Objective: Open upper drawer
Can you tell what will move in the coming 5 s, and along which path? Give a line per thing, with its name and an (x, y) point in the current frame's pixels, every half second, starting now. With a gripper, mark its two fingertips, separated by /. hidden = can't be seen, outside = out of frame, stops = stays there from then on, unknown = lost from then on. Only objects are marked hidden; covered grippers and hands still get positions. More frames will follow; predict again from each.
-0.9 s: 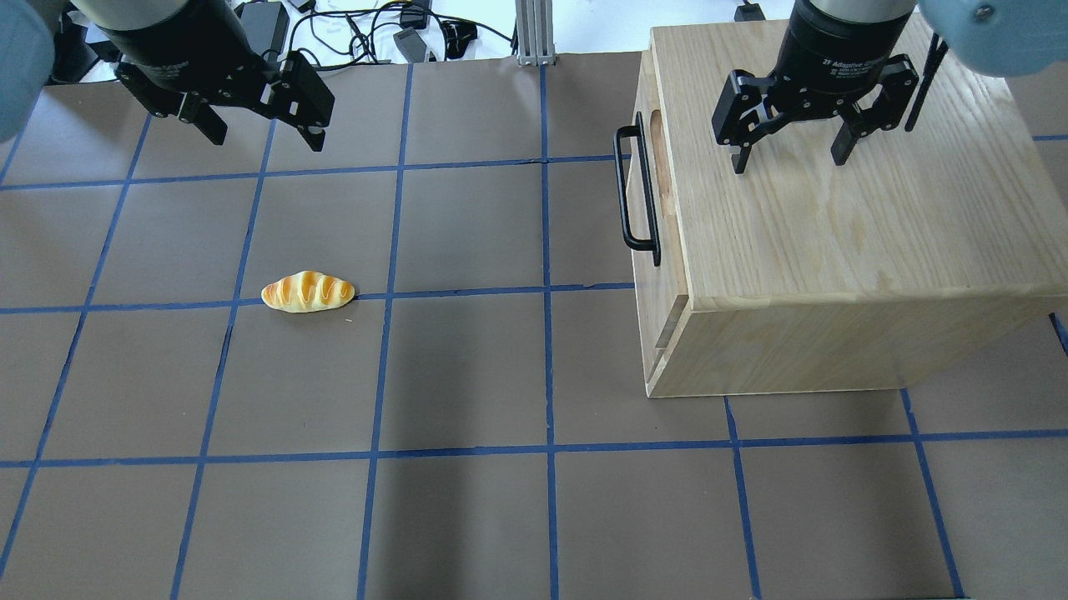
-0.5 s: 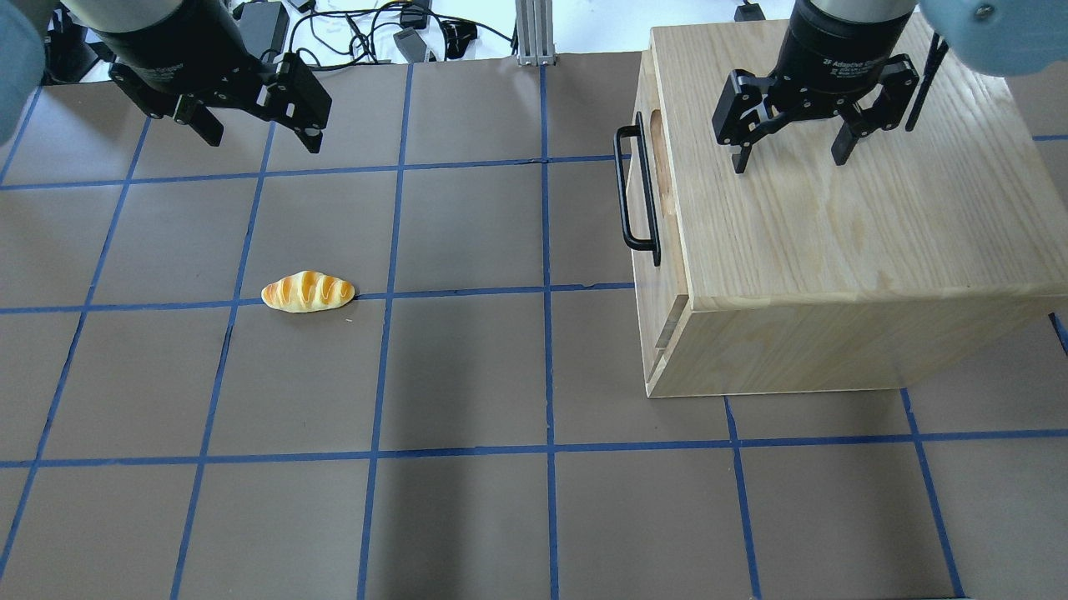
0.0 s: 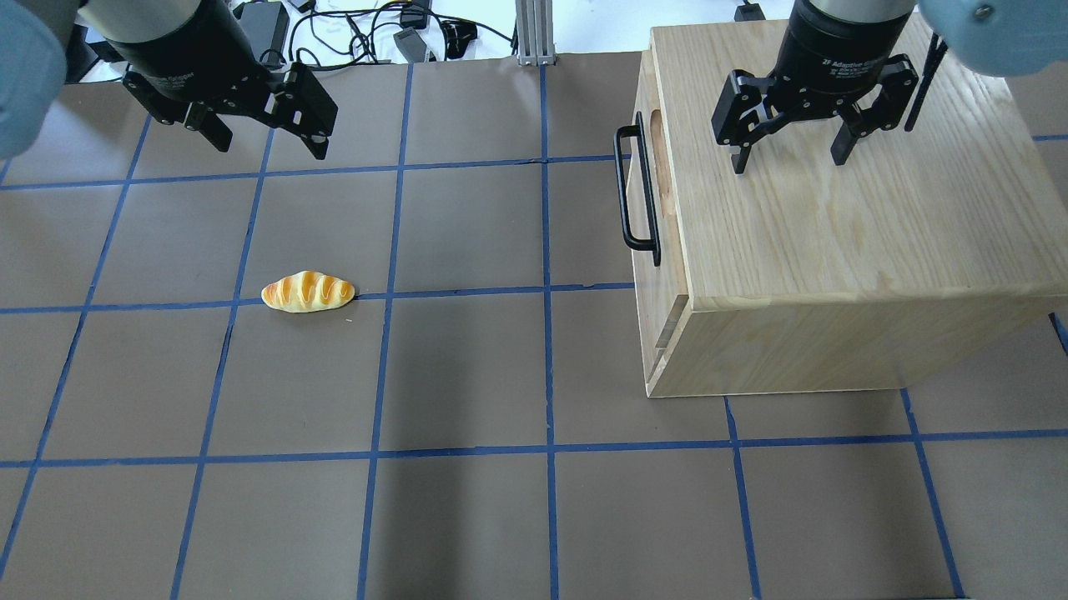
wooden upper drawer with black handle: (771, 197) (771, 197) (771, 197) (771, 197) (771, 197) (771, 197) (771, 197) (771, 197) (752, 197) (733, 198) (709, 199)
robot's left gripper: (231, 145)/(321, 152) (234, 148)/(323, 156) (261, 156)/(346, 153) (388, 163)/(460, 142) (508, 182)/(575, 154) (554, 203)/(619, 172) (576, 210)/(640, 176) (575, 210)/(639, 178) (560, 213)/(624, 184) (539, 209)/(605, 185) (509, 224)/(574, 206)

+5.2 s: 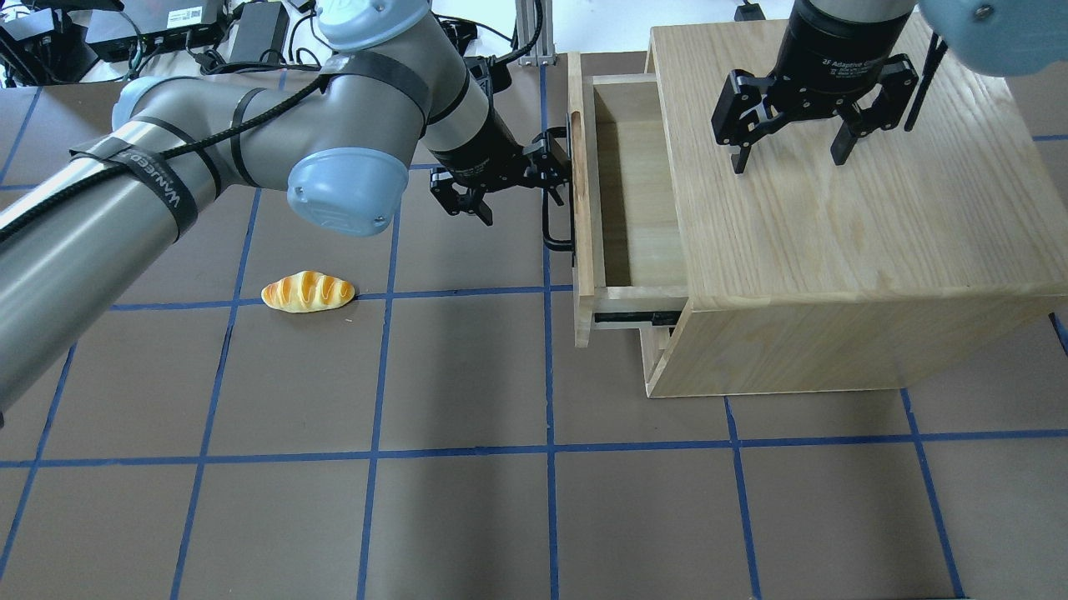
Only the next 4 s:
wooden upper drawer with black handle: (692, 200) (676, 200) (642, 202) (609, 203) (603, 203) stops
robot's left gripper: (493, 219)/(558, 201) (475, 208)/(540, 189) (437, 201)/(501, 183) (403, 201)/(466, 183) (388, 201)/(452, 183) (313, 179)/(387, 163) (205, 157)/(301, 153) (197, 133)/(292, 135) (205, 128)/(298, 130)

